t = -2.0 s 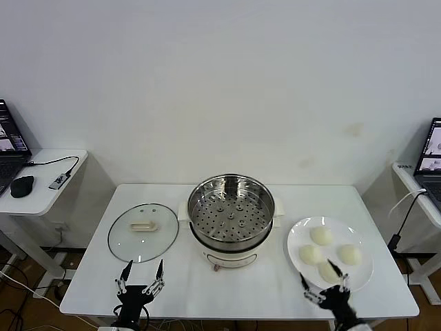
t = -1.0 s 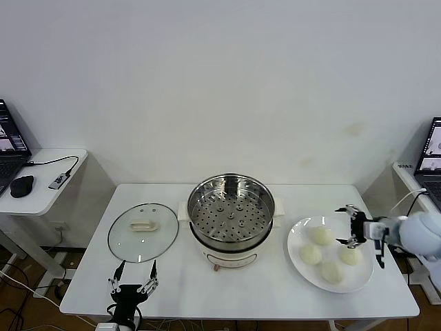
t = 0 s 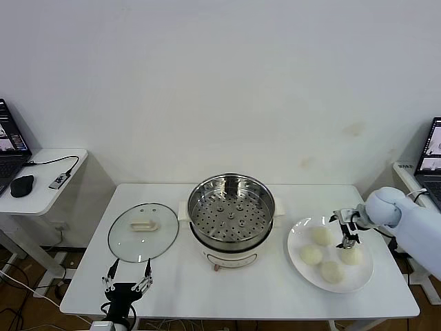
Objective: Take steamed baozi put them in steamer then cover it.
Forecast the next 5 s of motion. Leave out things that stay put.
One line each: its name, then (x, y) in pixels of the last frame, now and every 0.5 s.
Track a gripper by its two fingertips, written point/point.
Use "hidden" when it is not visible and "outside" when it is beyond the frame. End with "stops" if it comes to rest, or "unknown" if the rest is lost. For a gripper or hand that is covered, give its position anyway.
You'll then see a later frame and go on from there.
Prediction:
white baozi: (321, 235) (321, 235) (320, 235) (322, 232) (321, 207) (282, 181) (238, 187) (225, 190) (226, 196) stops
robot's left gripper: (119, 258)/(150, 258) (118, 258)/(149, 258) (118, 258)/(149, 258) (117, 258)/(149, 258) (118, 255)/(148, 255) (110, 253)/(140, 250) (105, 252)/(136, 247) (104, 249)/(135, 245) (104, 250)/(135, 245) (104, 248)/(136, 244) (106, 246)/(137, 243)
robot's right gripper: (328, 223)/(334, 246) (323, 226)/(328, 247) (323, 229)/(326, 245) (328, 222)/(330, 235) (311, 188)/(314, 201) (257, 173)/(262, 187) (224, 183)/(235, 194) (221, 189)/(234, 196) (220, 188)/(240, 198) (244, 172)/(262, 191) (298, 185)/(308, 210)

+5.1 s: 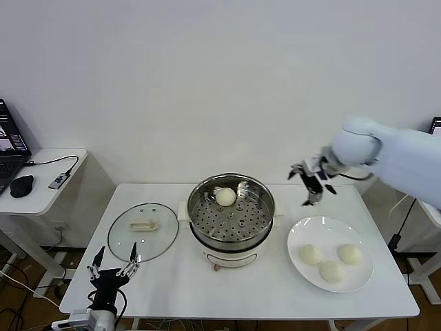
white baozi: (311, 254) (311, 254) (311, 254) (311, 254) (311, 254) (311, 253) (300, 236) (280, 209) (256, 190) (220, 203) (206, 212)
robot's left gripper: (105, 246)/(136, 242) (103, 246)/(134, 242) (100, 246)/(131, 242) (100, 247)/(131, 243) (100, 247)/(131, 243) (100, 246)/(132, 243) (103, 243)/(134, 240) (101, 240)/(132, 236) (99, 241)/(131, 237) stops
robot's right gripper: (306, 192)/(316, 218) (320, 221)/(329, 247) (317, 235)/(324, 261) (314, 243)/(321, 268) (312, 247)/(318, 268) (314, 247)/(318, 264) (316, 224)/(320, 242) (294, 184)/(297, 203) (245, 184)/(248, 203) (217, 199)/(218, 217) (208, 202)/(209, 222)

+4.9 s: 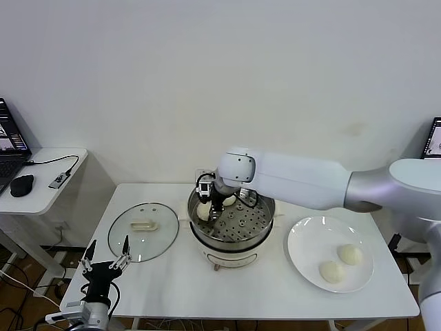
white baozi: (332, 272) (332, 272) (332, 272) (332, 272) (332, 272) (332, 271) (333, 270) (333, 270) (332, 242) (320, 199) (265, 196)
robot's right gripper: (209, 203)/(209, 221) (217, 191)/(220, 216) (270, 187)/(278, 212) (323, 212)/(334, 239) (340, 244)/(352, 271) (333, 259)/(344, 286) (331, 261)/(340, 287) (332, 262)/(338, 281) (334, 238)/(339, 256) (307, 184)/(311, 203) (250, 193)/(259, 210)

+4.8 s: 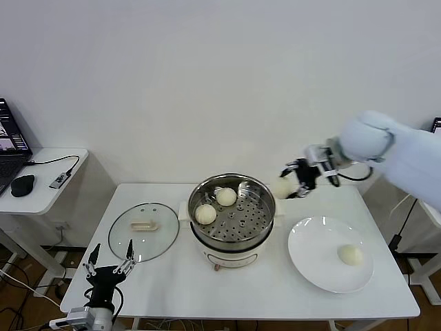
white baozi: (283, 188) (239, 208) (236, 219) (232, 227) stops
white baozi: (350, 254) (350, 254) (350, 254) (350, 254) (350, 254) (350, 254) (350, 254) (350, 254) (350, 254) (350, 254) (344, 235)
robot's right gripper: (269, 183)/(276, 201) (230, 204)/(243, 219) (226, 217)/(243, 227) (224, 220)/(246, 231) (239, 192)/(258, 212) (302, 194)/(313, 220) (349, 223)/(359, 250) (358, 240)/(366, 267) (355, 242)/(361, 267) (351, 246)/(355, 264) (349, 228)/(352, 246)

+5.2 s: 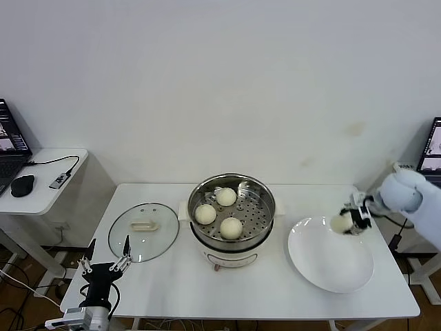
white baozi: (341, 223) (295, 189) (259, 187) (255, 196) (250, 205) (247, 210) stops
robot's left gripper: (96, 238)/(129, 235) (101, 239)/(133, 236) (98, 239)/(131, 235) (98, 237)/(130, 233) (98, 237)/(130, 234) (99, 237)/(131, 234) (102, 238)/(134, 234) (105, 241)/(136, 237) (101, 229)/(130, 238) (123, 220)/(137, 236) (135, 214)/(143, 231)
robot's right gripper: (337, 208)/(340, 226) (286, 174)/(288, 193) (254, 185)/(255, 203) (250, 197)/(250, 215) (251, 196)/(251, 218) (259, 179)/(256, 204) (268, 166)/(255, 190) (288, 152)/(265, 170) (363, 197)/(331, 202) (401, 241)/(366, 238) (412, 260)/(376, 255)

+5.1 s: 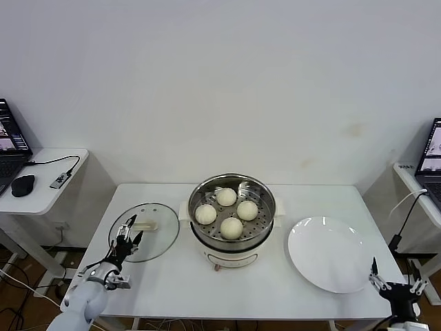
glass lid with cream handle: (143, 232) (143, 232) (143, 232) (136, 230) (128, 228) (119, 226) (159, 216) (198, 206) (225, 205) (232, 207) (233, 208)
robot's left gripper: (136, 213)/(143, 230) (138, 203)/(143, 219) (139, 201)/(143, 215) (140, 207)/(142, 211) (128, 206)/(129, 207) (114, 197)/(115, 199) (151, 183)/(152, 185) (196, 176)/(197, 178) (224, 176)/(225, 178) (232, 178)/(232, 180) (233, 179)/(234, 181)
robot's right gripper: (412, 261)/(376, 257) (410, 266)/(374, 261) (404, 268)/(368, 264) (399, 268)/(364, 265) (387, 263)/(354, 262) (370, 259)/(338, 261) (358, 257)/(327, 261) (349, 257)/(319, 261) (345, 259)/(316, 263) stops

